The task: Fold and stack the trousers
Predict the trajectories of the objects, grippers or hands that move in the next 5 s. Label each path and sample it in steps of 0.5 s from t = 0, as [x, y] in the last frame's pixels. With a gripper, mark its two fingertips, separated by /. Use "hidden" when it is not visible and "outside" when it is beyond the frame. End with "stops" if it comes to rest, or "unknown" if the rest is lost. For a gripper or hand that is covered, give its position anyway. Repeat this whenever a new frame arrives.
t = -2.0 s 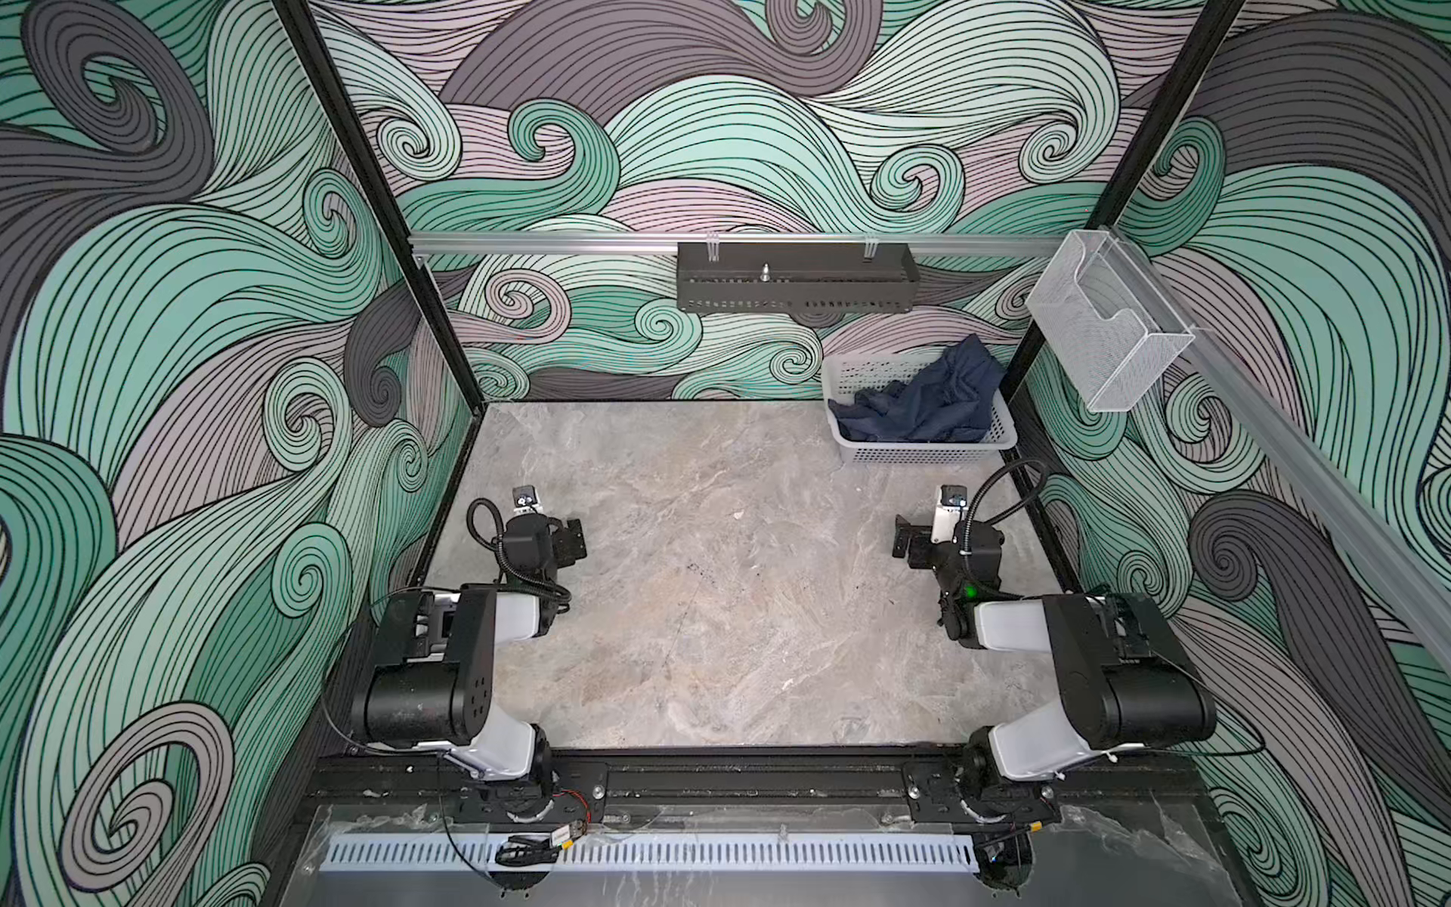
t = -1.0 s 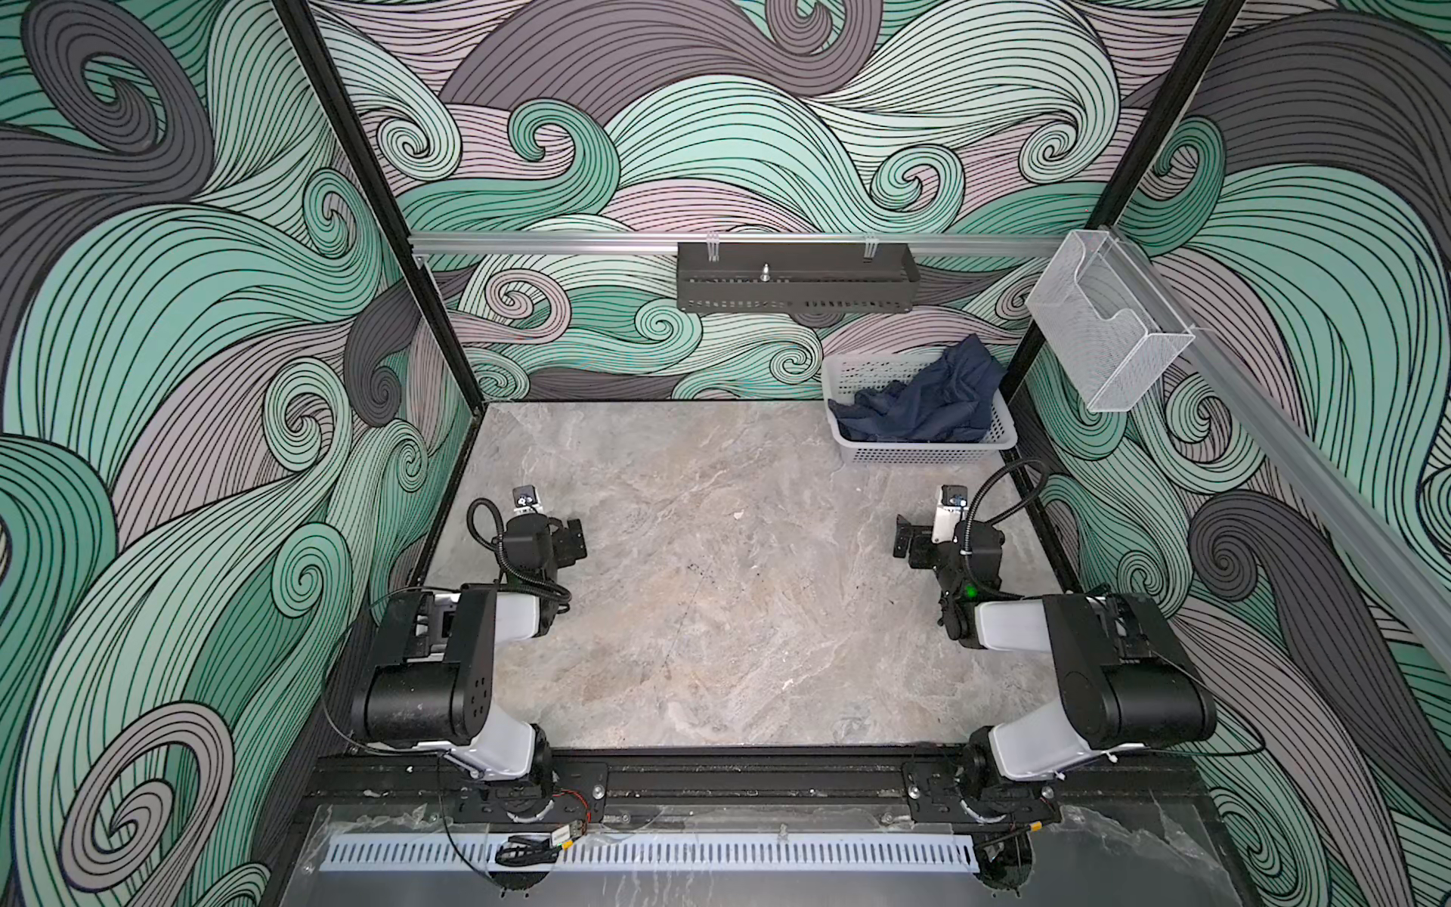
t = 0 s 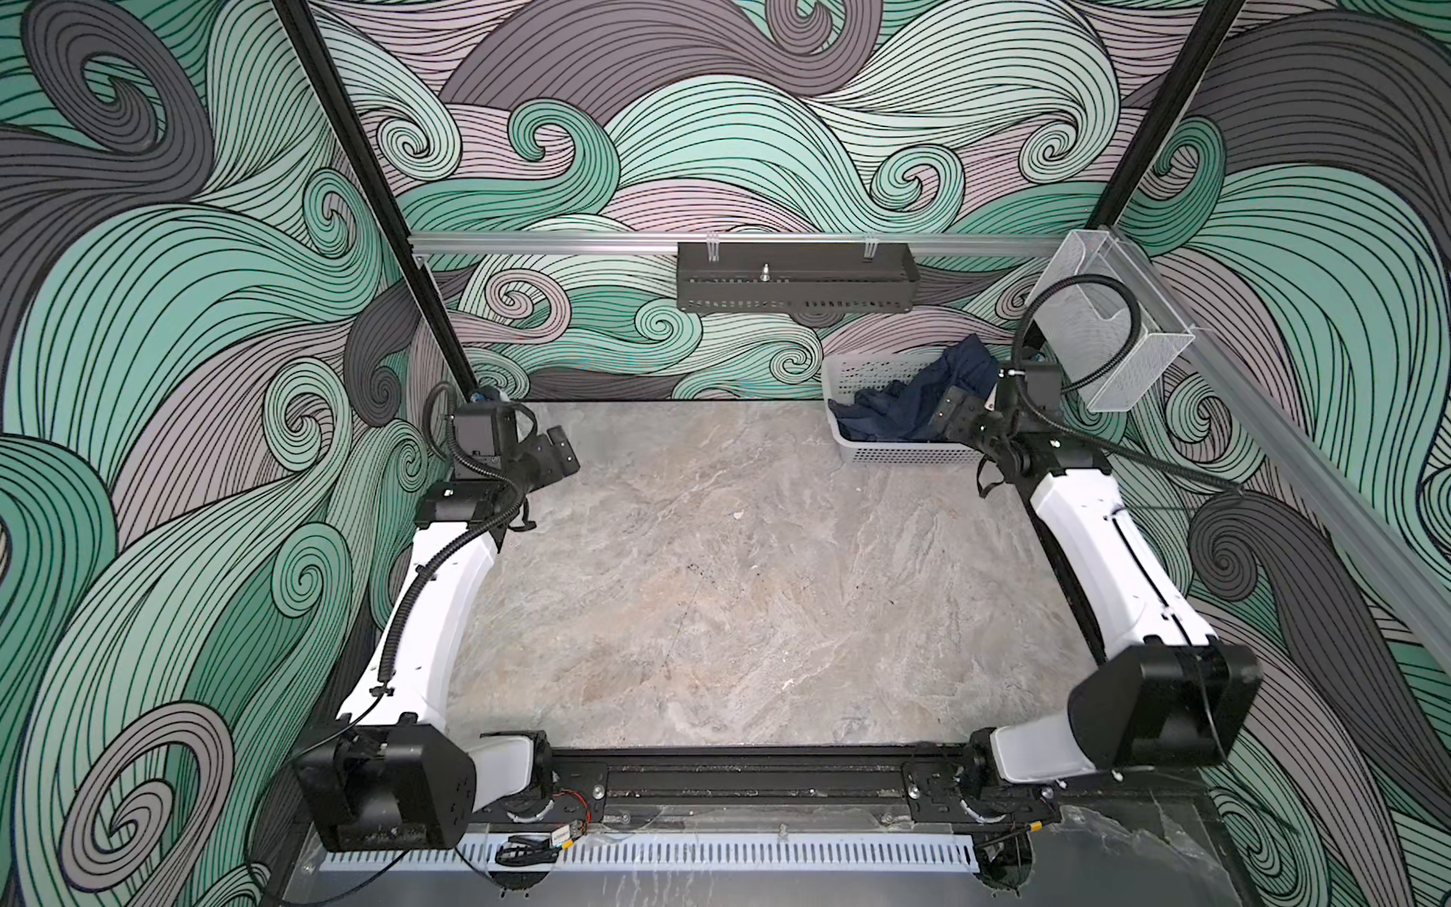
dark blue jeans: [925, 401] [925, 401] [923, 400] [918, 397] [914, 395] [932, 302] [896, 324] [766, 585] stops
robot's left gripper: [514, 467]/[566, 444] [569, 499]/[620, 478] [603, 499]/[653, 481] [603, 501]/[653, 483] [602, 498]/[652, 480] [577, 484]/[631, 467] [558, 500]/[614, 483] [547, 524]/[605, 508] [610, 596]/[657, 583] [660, 670]/[707, 658] [696, 679]/[726, 669]
robot's right gripper: [940, 405]/[997, 429] [913, 395]/[958, 422] [909, 405]/[946, 435] [905, 412]/[925, 439] [906, 374]/[908, 377] [958, 239]/[961, 243] [905, 271]/[910, 274] [782, 503]/[826, 509] [867, 554]/[925, 568] [829, 635]/[867, 650] [806, 658]/[818, 663]

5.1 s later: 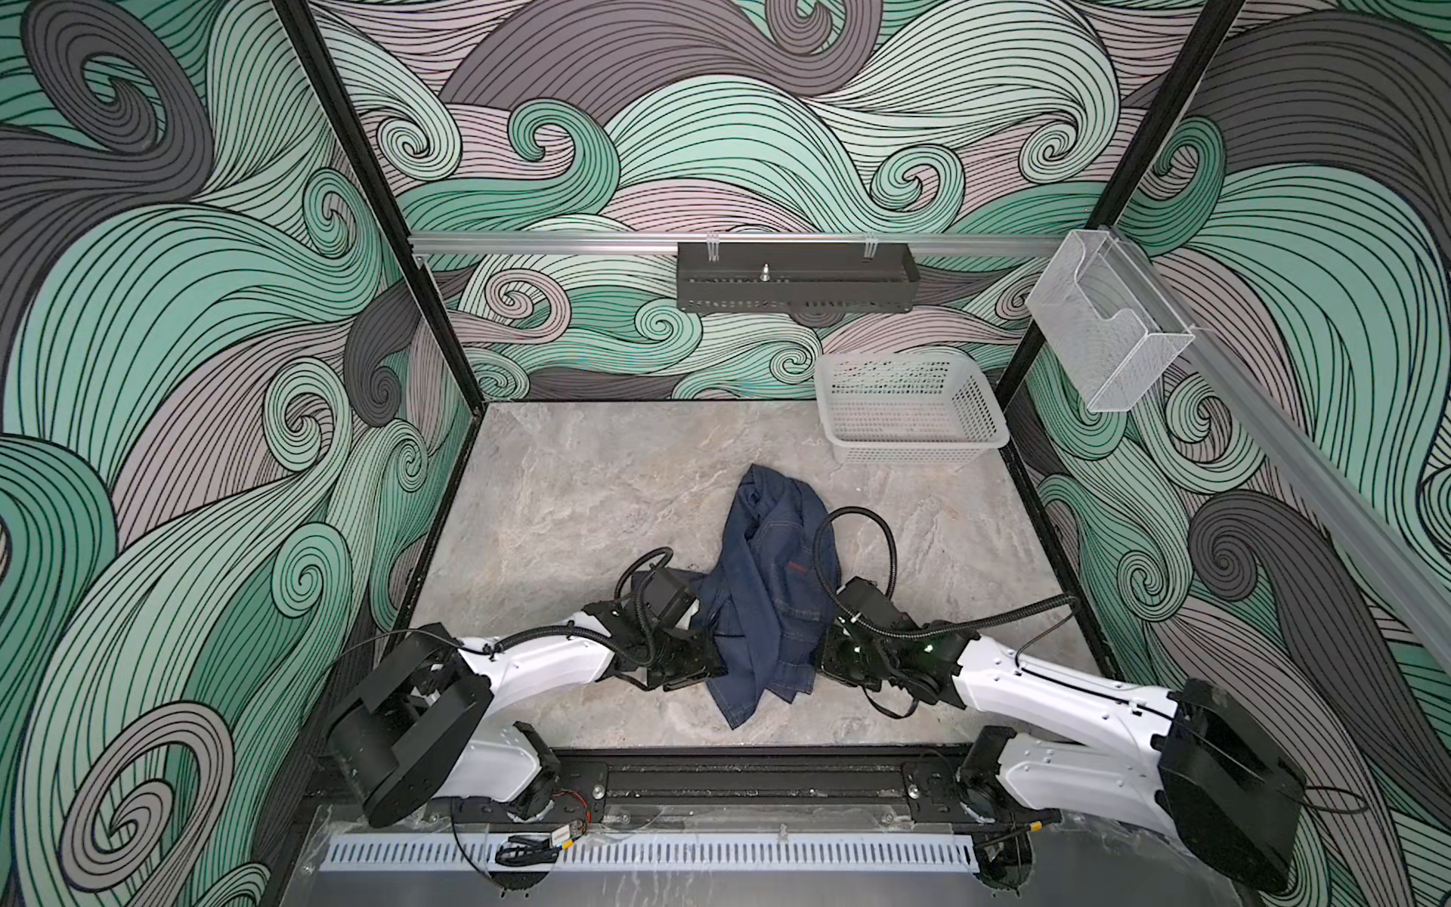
dark blue jeans: [764, 590] [772, 583] [783, 581] [792, 555] [832, 484] [877, 522] [877, 532] [873, 535] [843, 574] [775, 560] [772, 511]
robot's left gripper: [705, 678]/[727, 671] [695, 574]/[696, 573] [542, 485]/[543, 485] [483, 429]/[484, 428] [552, 492]/[552, 491] [559, 559]/[596, 529] [617, 557]/[650, 532] [639, 564]/[666, 546] [655, 542]/[655, 541] [573, 460]/[573, 460] [488, 351]/[488, 351]
robot's right gripper: [810, 659]/[814, 660] [843, 600]/[844, 601] [945, 520]/[946, 520] [988, 455]/[990, 456] [1026, 394]/[1027, 396] [1033, 416]/[1035, 417] [1030, 422]/[1032, 423] [1025, 429]/[1027, 431] [974, 498]/[976, 499] [970, 502]/[972, 503] [979, 411]/[980, 412]

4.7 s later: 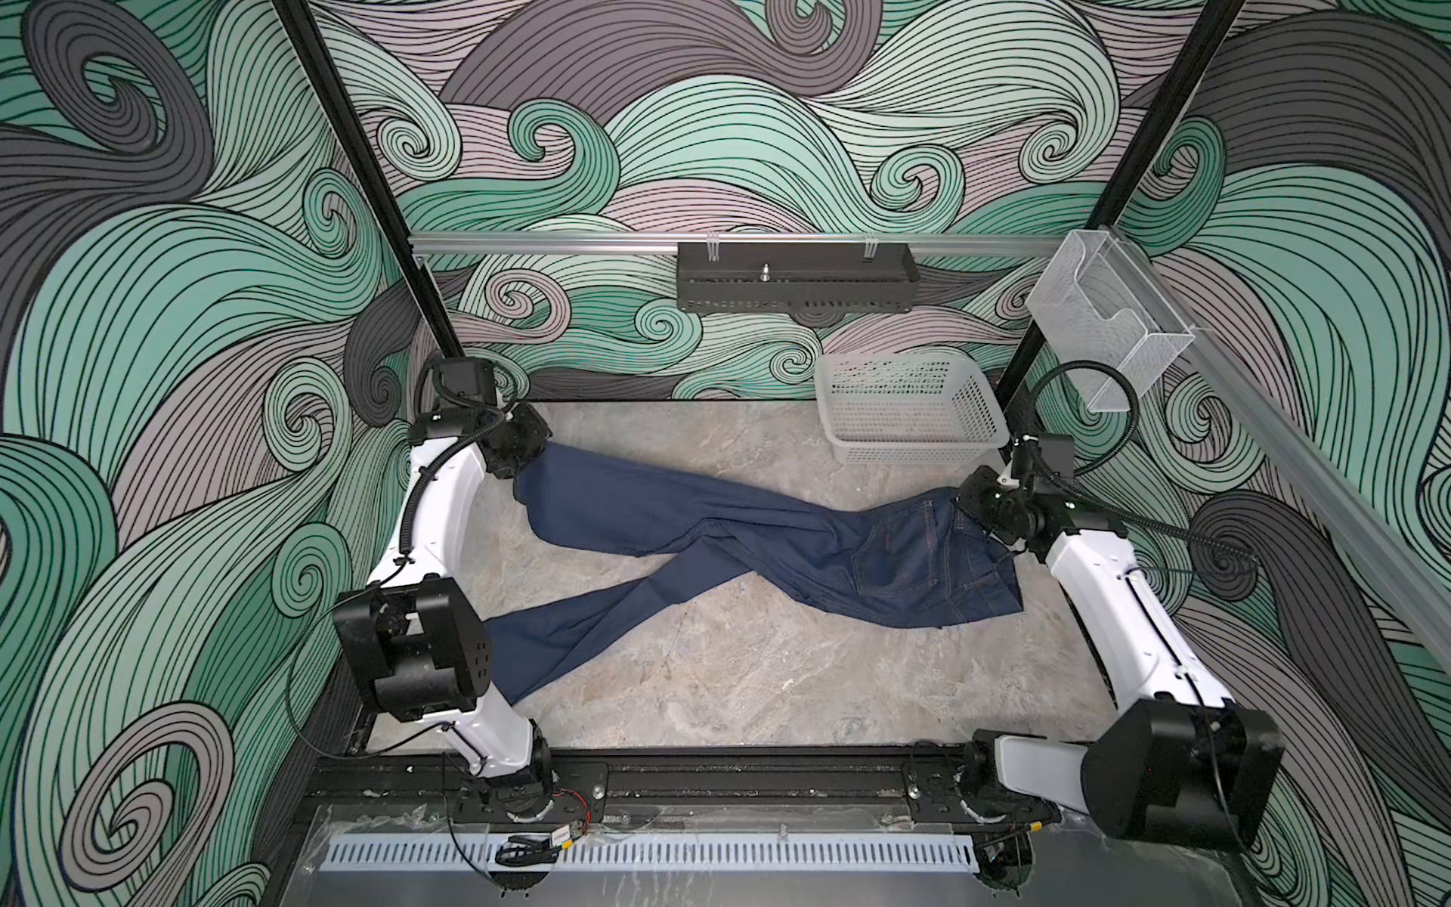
dark blue jeans: [757, 556] [782, 481] [776, 508] [771, 531] [771, 531] [771, 531] [770, 529] [769, 526] [738, 488] [750, 515] [777, 463]
robot's left gripper: [542, 441]/[543, 441] [433, 313]/[433, 313] [505, 462]/[515, 447] [580, 477]/[605, 451] [598, 458]/[621, 435] [602, 478]/[627, 455] [608, 455]/[618, 445] [594, 422]/[594, 421] [410, 319]/[411, 318] [448, 418]/[449, 417] [432, 336]/[432, 335]
robot's right gripper: [964, 495]/[965, 496] [1021, 375]/[1022, 376] [999, 479]/[1000, 481] [1002, 500]/[1003, 501] [991, 496]/[993, 497] [992, 496]/[993, 497] [989, 497]/[990, 498] [991, 495]/[993, 496] [1031, 450]/[1033, 451] [1018, 453]/[1020, 454] [1062, 365]/[1064, 366]

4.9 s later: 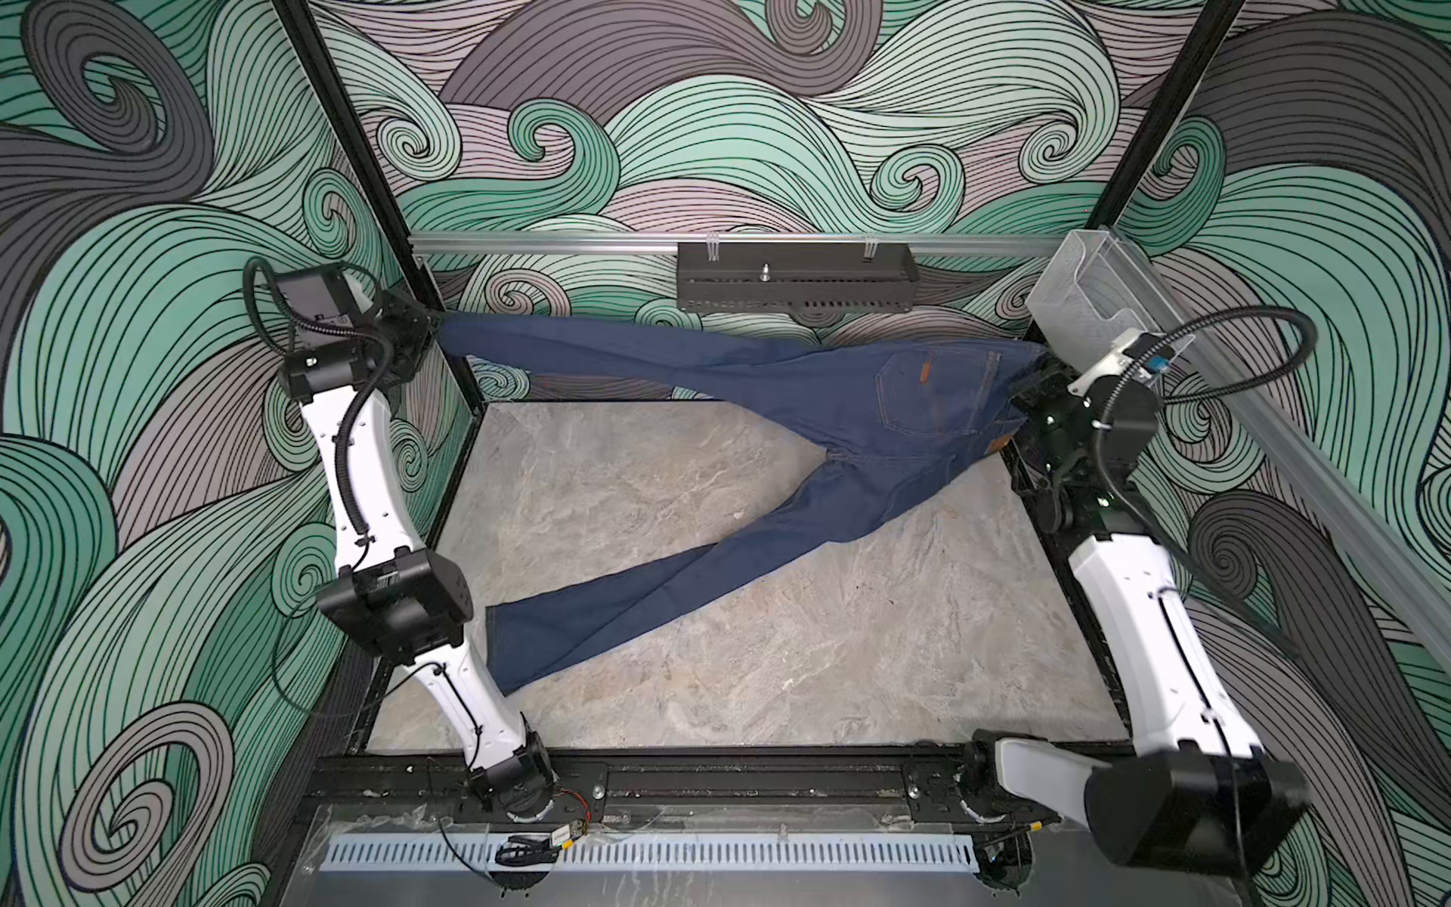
dark blue jeans: [775, 451] [786, 542] [794, 609] [794, 606] [794, 610] [788, 619] stops
robot's left gripper: [435, 318]/[435, 317] [449, 532]/[449, 531] [437, 608]/[437, 607] [430, 557]/[430, 556] [450, 652]/[450, 645] [429, 658]/[437, 598] [451, 613]/[462, 557] [509, 610]/[533, 565] [522, 612]/[548, 581] [541, 611]/[553, 599] [517, 600]/[544, 575]
robot's right gripper: [1049, 356]/[1050, 357] [1059, 551]/[1060, 552] [1075, 631]/[1076, 633] [1068, 593]/[1070, 595] [1075, 636]/[1090, 657] [1061, 625]/[1103, 694] [1046, 583]/[1076, 649] [1002, 570]/[1025, 629] [987, 565]/[1006, 621] stops

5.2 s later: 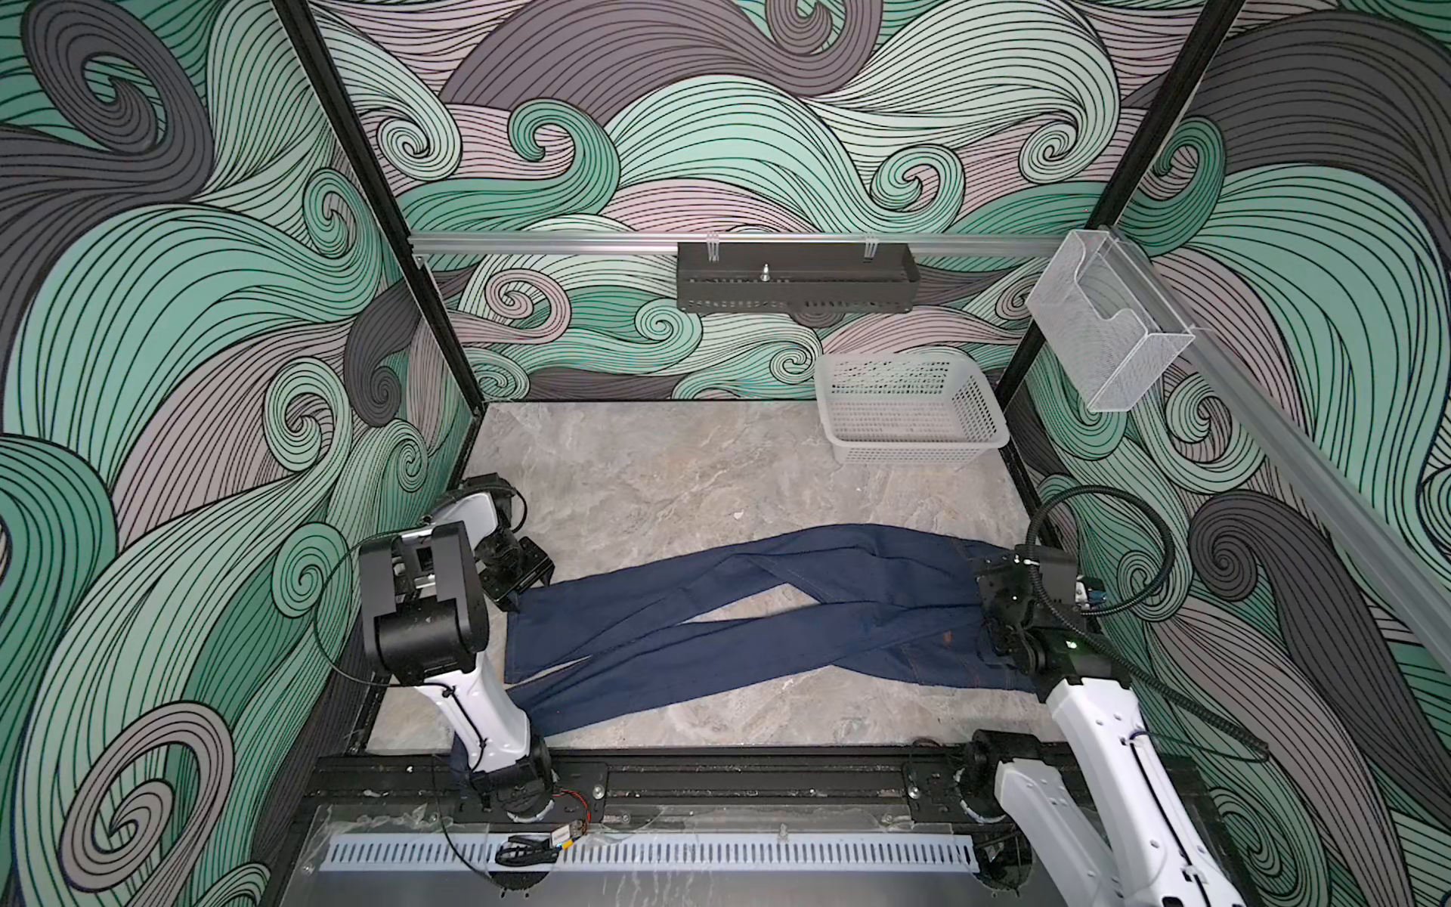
dark blue jeans: [782, 621] [778, 619] [734, 590] [721, 590] [707, 588] [705, 587] stops
robot's left gripper: [521, 609]/[547, 586] [532, 581]/[532, 581] [488, 436]/[488, 436] [466, 459]/[467, 458] [469, 449]/[469, 449] [466, 445]/[466, 444] [463, 445]/[464, 445] [446, 446]/[447, 446] stops
robot's right gripper: [982, 559]/[999, 615] [976, 558]/[993, 614] [980, 517]/[1008, 572] [965, 517]/[1000, 570] [947, 529]/[981, 578] [944, 552]/[952, 562] [969, 598]/[970, 600] [967, 670]/[992, 704] [950, 559]/[981, 602] [930, 551]/[961, 593] [956, 590]/[957, 592]

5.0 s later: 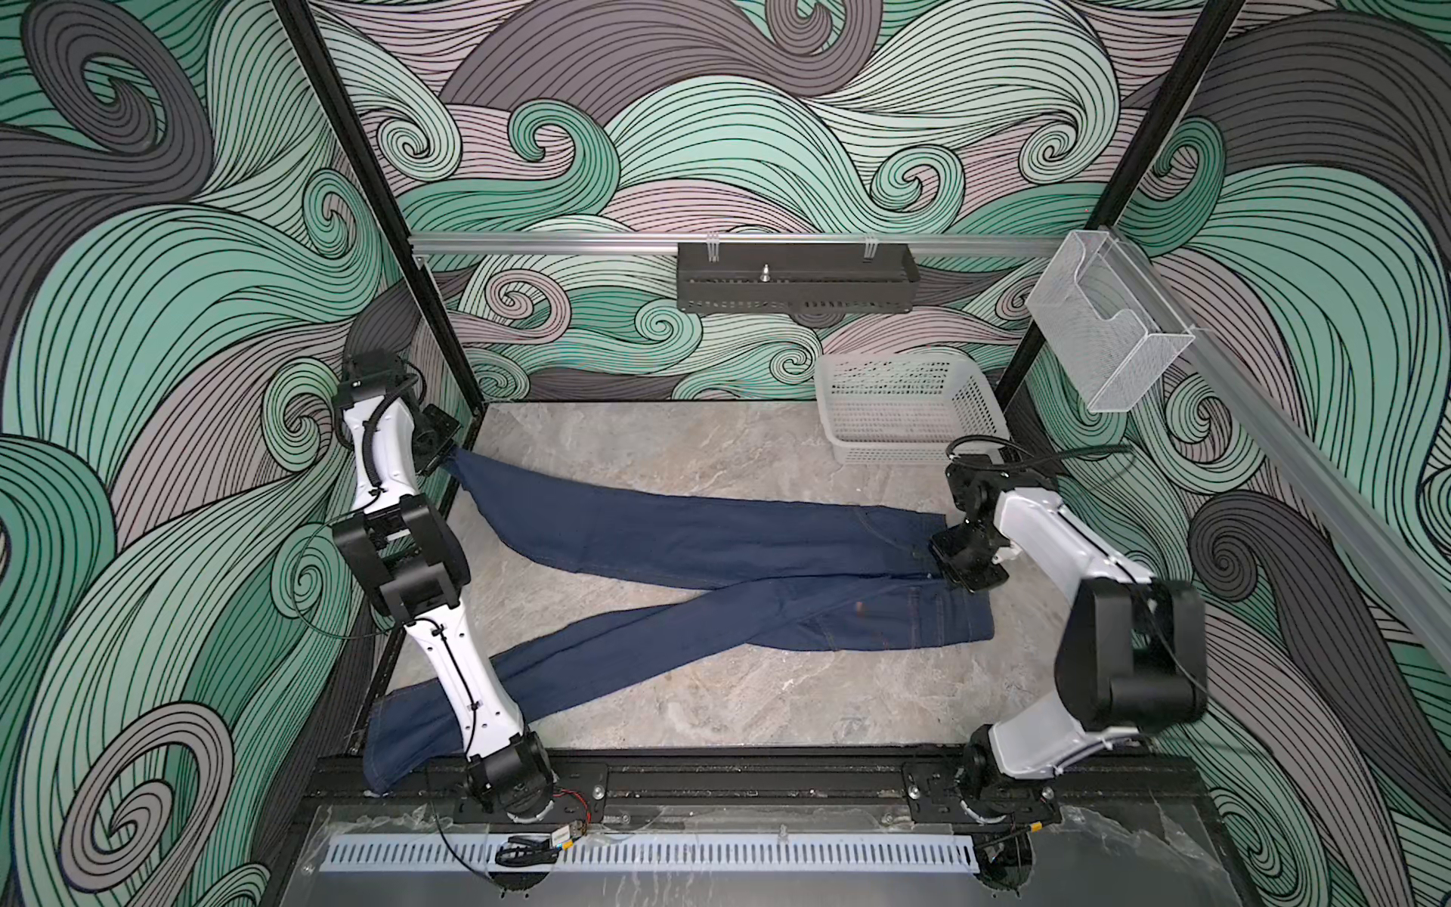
dark blue jeans: [694, 587] [697, 597] [707, 607] [710, 610] [710, 610] [710, 610] [712, 607] [726, 592] [739, 572] stops
robot's left gripper: [450, 456]/[450, 455] [450, 456]/[451, 455] [451, 456]/[451, 455] [452, 455]/[452, 455] [450, 456]/[451, 455] [449, 456]/[449, 456] [449, 456]/[449, 456] [448, 455]/[448, 455] [409, 444]/[409, 443] [469, 446]/[469, 446] [487, 418]/[487, 418]
robot's right gripper: [952, 586]/[953, 587] [976, 706]/[985, 717] [963, 605]/[1009, 642] [932, 529]/[966, 556] [928, 518]/[957, 538] [937, 521]/[949, 529] [940, 523]/[941, 524] [976, 486]/[977, 487] [1068, 479]/[1069, 480] [1050, 493]/[1051, 494] [1001, 463]/[1002, 464]

